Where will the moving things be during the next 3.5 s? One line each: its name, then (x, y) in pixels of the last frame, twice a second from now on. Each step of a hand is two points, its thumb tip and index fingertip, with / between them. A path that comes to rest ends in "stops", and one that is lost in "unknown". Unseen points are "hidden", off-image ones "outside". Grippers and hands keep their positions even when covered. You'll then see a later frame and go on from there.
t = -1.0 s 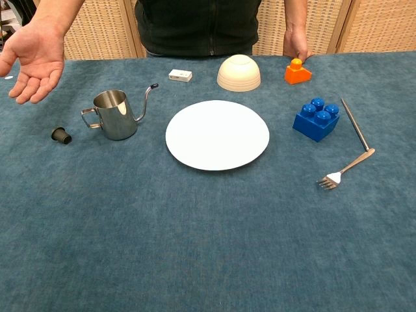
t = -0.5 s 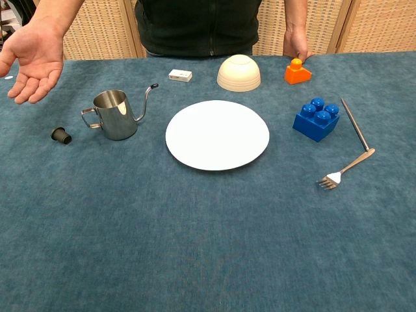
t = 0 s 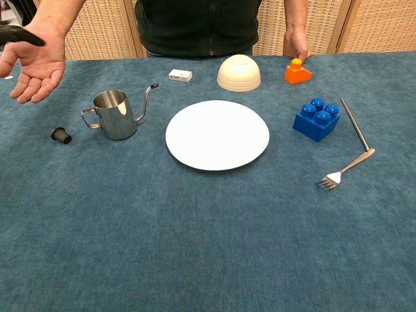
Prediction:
steel gooseneck kettle: (117, 114) (117, 114) (117, 114) (117, 111) (109, 85) (66, 32) (21, 45) (22, 57)
robot hand: (0, 97)/(44, 44) (99, 118)/(131, 57) (112, 128)/(134, 79) (117, 126)/(129, 96) (110, 100)/(121, 70) (64, 50)/(77, 12) (18, 62)/(32, 27) outside

